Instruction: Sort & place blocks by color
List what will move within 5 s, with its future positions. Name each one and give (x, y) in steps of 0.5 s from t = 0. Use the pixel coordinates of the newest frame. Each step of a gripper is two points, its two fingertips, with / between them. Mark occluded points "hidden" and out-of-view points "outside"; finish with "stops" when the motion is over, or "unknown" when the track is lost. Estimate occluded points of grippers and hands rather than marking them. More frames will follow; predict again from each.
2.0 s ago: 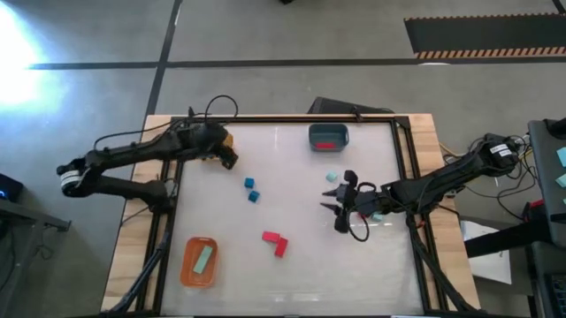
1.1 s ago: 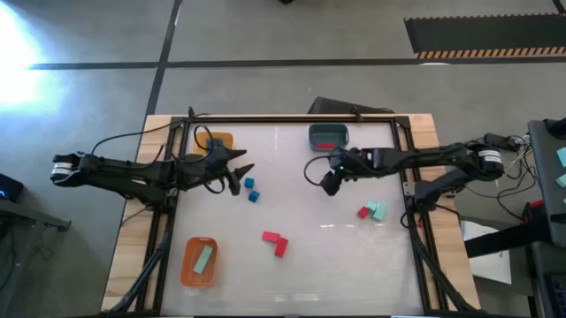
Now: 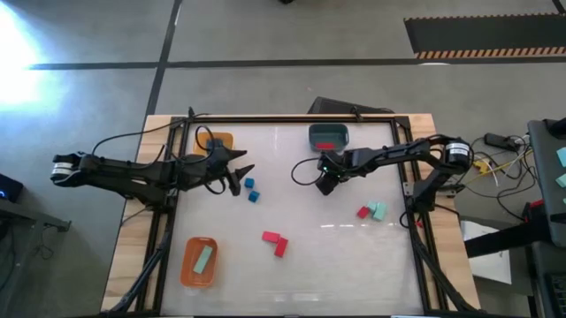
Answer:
small mint green block: hidden hidden hidden hidden hidden (324, 184) (316, 186) (303, 190) (290, 194) (286, 190) (287, 190)
robot's left gripper: (247, 152)/(254, 164) (253, 162)/(258, 175) (269, 189)/(272, 204) (270, 187)/(273, 202) (268, 186)/(271, 201) (268, 185)/(271, 201) (270, 184)/(275, 198) (276, 192)/(280, 207) (272, 191)/(278, 207) (278, 187)/(284, 199) (284, 184)/(290, 195)
robot's right gripper: (329, 180)/(333, 176) (325, 182)/(326, 181) (333, 185)/(333, 185) (331, 186)/(326, 177) (332, 187)/(327, 178) (327, 190)/(326, 184) (300, 185)/(300, 180) (288, 202)/(285, 195) (288, 201)/(285, 195) (287, 195)/(284, 190) (287, 194)/(284, 190)

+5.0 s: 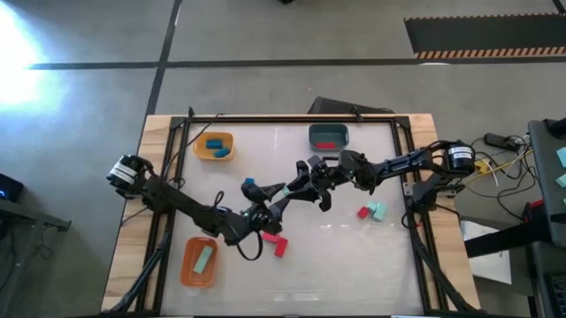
small mint green block: (287, 190) (287, 191) (272, 215) hidden hidden hidden (199, 251) stops
robot's left gripper: (284, 184)/(290, 195) (287, 186)/(290, 193) (272, 200)/(278, 209) (217, 263)/(222, 270) (194, 256)/(203, 263) (219, 248)/(228, 256) (241, 203)/(248, 213) (249, 176)/(257, 185) (243, 173)/(253, 177) (246, 179)/(256, 184) (248, 179)/(253, 182)
robot's right gripper: (287, 194)/(284, 190) (286, 194)/(284, 189) (291, 189)/(287, 178) (295, 187)/(291, 175) (295, 187)/(291, 174) (298, 189)/(295, 178) (306, 181)/(308, 169) (307, 172)/(312, 161) (306, 180)/(310, 168) stops

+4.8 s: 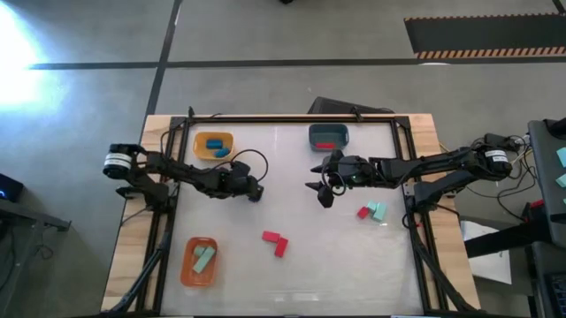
blue cube: hidden (268, 185) (275, 189) (284, 194) (255, 168) hidden hidden hidden hidden hidden hidden
robot's left gripper: (247, 179)/(254, 183) (261, 178)/(265, 182) (287, 196)/(288, 203) (288, 192)/(289, 199) (270, 170)/(274, 176) (210, 149)/(216, 151) (201, 144)/(208, 146) (200, 143)/(209, 146) (231, 158)/(239, 163) (257, 157)/(262, 167) (259, 154)/(263, 165)
robot's right gripper: (306, 183)/(310, 171) (307, 186)/(311, 173) (308, 208)/(307, 192) (309, 213)/(309, 195) (308, 207)/(310, 190) (308, 207)/(310, 191) (308, 207)/(310, 190) (308, 207)/(310, 190) (308, 200)/(312, 183) (329, 219)/(333, 205) (359, 225)/(368, 214)

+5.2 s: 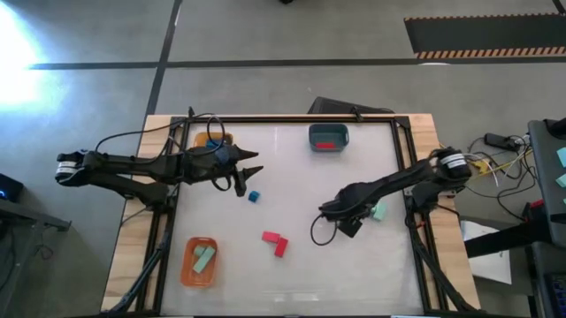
small red block: hidden hidden hidden (367, 216) (367, 216) (367, 217) (366, 218) (360, 209) (340, 164) hidden hidden
robot's right gripper: (358, 221)/(366, 210) (360, 220)/(365, 208) (358, 217)/(360, 212) (351, 214)/(351, 214) (362, 219)/(368, 212) (360, 224)/(368, 213) (360, 223)/(365, 216) (350, 219)/(354, 215) (322, 169)/(325, 164) (323, 133)/(327, 130) (321, 134)/(327, 128)

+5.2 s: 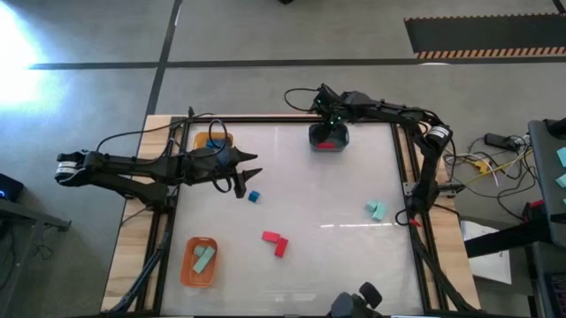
mint green triangular block: (372, 206) (372, 206) (372, 206) (372, 206) (372, 206) hidden hidden hidden (319, 196) (300, 208) (296, 204)
robot's left gripper: (258, 157)/(262, 168) (257, 158)/(261, 169) (255, 164)/(259, 173) (249, 183)/(256, 190) (252, 191)/(259, 197) (256, 186)/(263, 194) (256, 184)/(263, 192) (260, 183)/(266, 191) (278, 195)/(281, 206) (285, 203)/(287, 216) (294, 202)/(295, 222)
robot's right gripper: (321, 132)/(328, 126) (311, 152)/(315, 145) (294, 205)/(295, 195) (306, 201)/(308, 190) (321, 187)/(325, 177) (364, 208)/(371, 202) (367, 210)/(372, 204) (366, 204)/(366, 203) (335, 199)/(335, 199) (307, 208)/(307, 208) (302, 203)/(302, 203)

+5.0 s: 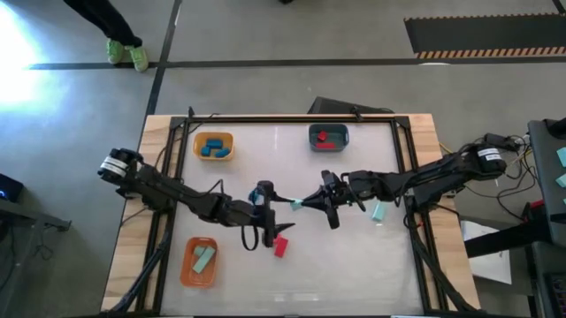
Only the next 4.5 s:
mint green triangular block: (296, 204) (295, 203) (295, 201) (265, 223) hidden (199, 261) stops
robot's left gripper: (294, 202)/(295, 222) (293, 192)/(297, 211) (293, 196)/(295, 203) (269, 220)/(271, 227) (200, 252)/(207, 260) (212, 242)/(220, 254) (251, 192)/(258, 204) (249, 193)/(260, 200) (255, 194)/(260, 198) (242, 173)/(247, 177)
robot's right gripper: (302, 203)/(302, 203) (301, 201)/(301, 201) (301, 199)/(301, 198) (306, 194)/(307, 186) stops

